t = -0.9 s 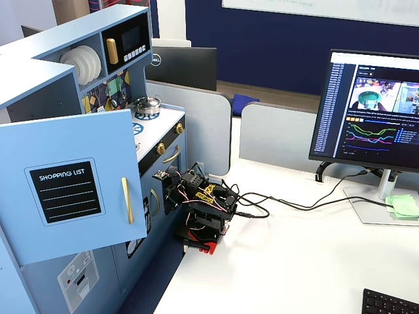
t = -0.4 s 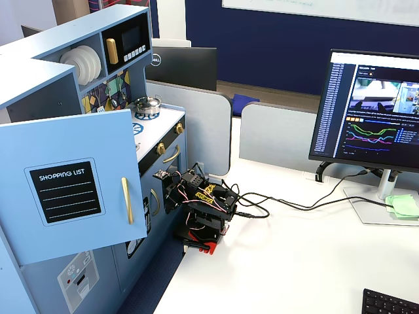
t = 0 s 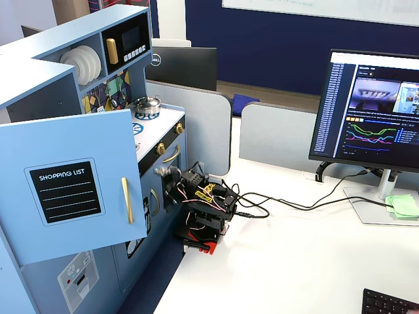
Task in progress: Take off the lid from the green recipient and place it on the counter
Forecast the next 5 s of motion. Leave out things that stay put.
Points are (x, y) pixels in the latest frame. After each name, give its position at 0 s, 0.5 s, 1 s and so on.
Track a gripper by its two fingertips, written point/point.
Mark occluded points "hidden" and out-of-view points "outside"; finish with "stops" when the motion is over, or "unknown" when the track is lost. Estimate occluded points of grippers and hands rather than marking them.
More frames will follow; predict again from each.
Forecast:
green lid: hidden hidden hidden hidden hidden hidden (132, 108) (133, 114) (133, 122) (134, 131) (136, 132)
black robot gripper: (165, 211)/(168, 209) (134, 146)/(137, 136) (124, 140)/(127, 131) (118, 141)/(121, 132) (116, 142)/(119, 138) (120, 127)/(122, 124) (135, 117)/(138, 114) (138, 120)/(141, 117) (137, 126)/(140, 123) (137, 132)/(140, 128) (143, 142)/(151, 137)

